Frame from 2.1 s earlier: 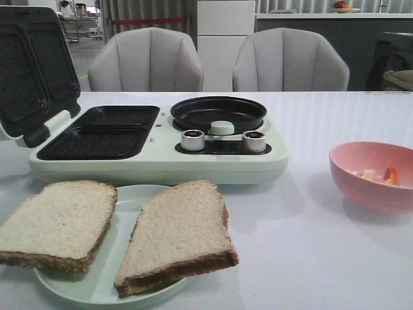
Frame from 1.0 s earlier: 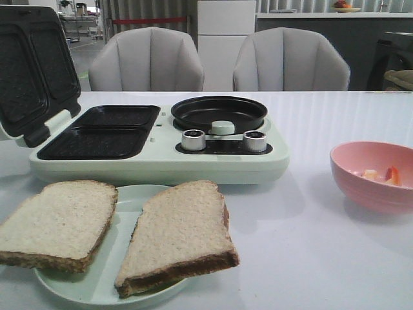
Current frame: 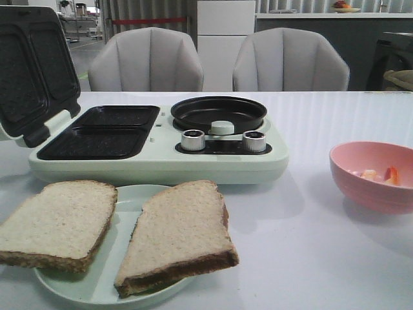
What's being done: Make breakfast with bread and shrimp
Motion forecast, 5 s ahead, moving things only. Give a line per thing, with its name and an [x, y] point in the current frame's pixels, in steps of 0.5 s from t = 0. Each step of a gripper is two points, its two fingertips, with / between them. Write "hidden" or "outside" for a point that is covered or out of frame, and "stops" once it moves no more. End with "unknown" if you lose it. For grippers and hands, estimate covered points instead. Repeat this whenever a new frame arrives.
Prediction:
bread slice: [58, 224] [58, 224] [58, 224] [58, 224] [58, 224] [58, 224] [58, 224] [60, 217] [62, 204] [82, 119] [104, 51]
robot's left gripper: outside outside outside outside outside outside [4, 226]/outside outside outside outside/[0, 129] [57, 16]/[62, 35]

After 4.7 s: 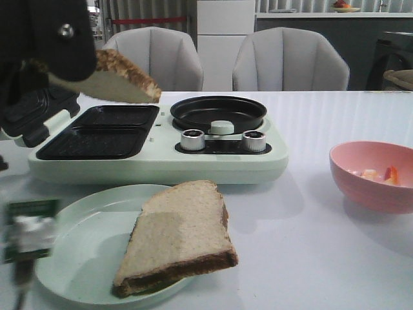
bread slice: [97, 76] [109, 35] [121, 54] [126, 83] [123, 97] [119, 106] [117, 111] stops
robot's left gripper: [30, 56]/[34, 77] [61, 9]/[66, 26] [91, 42]/[93, 55] [102, 79]/[103, 90] [104, 86]/[105, 97] [94, 101]/[96, 113] [89, 89]/[93, 120] [65, 61]/[80, 92] outside outside outside

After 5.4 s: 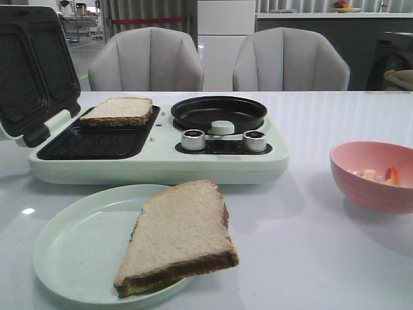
bread slice: [177, 238] [177, 238] [177, 238] [177, 238] [177, 238] [177, 238] [178, 238] [179, 238] [182, 192] [149, 109] [83, 83]
robot's right gripper: outside [365, 106]/[410, 129] [265, 191]/[311, 217] [215, 188]/[251, 218] [200, 205]/[234, 235] [197, 202]/[230, 233] [195, 216]/[228, 247] [202, 225]/[219, 242] [201, 171]/[218, 186] [167, 69]/[183, 88] [96, 65]/[111, 80]

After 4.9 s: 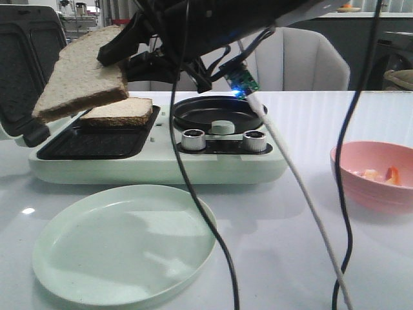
bread slice: [83, 76] [81, 113] [83, 128] [86, 131] stops
robot's right gripper: [101, 59]/[116, 75] [98, 99]/[111, 111] [100, 102]/[125, 122] [117, 50]/[147, 63] outside outside outside outside stops

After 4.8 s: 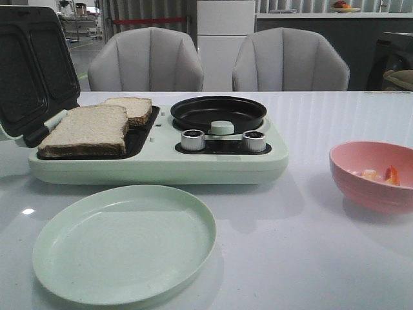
sandwich maker lid: [31, 72] [31, 72] [31, 72] [31, 72] [31, 72] [31, 72] [31, 72] [31, 72] [59, 74] [91, 104] [97, 110]
robot's left gripper: outside outside outside outside outside outside outside outside [26, 37]/[31, 33] [78, 28]/[83, 24] outside

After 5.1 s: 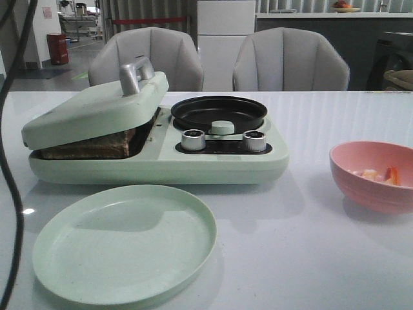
pink bowl of shrimp: [379, 177] [379, 177] [379, 177] [379, 177] [379, 177] [379, 177] [379, 177] [379, 177] [379, 176] [380, 172] [371, 154]
robot's left gripper: outside [174, 5]/[180, 2] outside outside stops

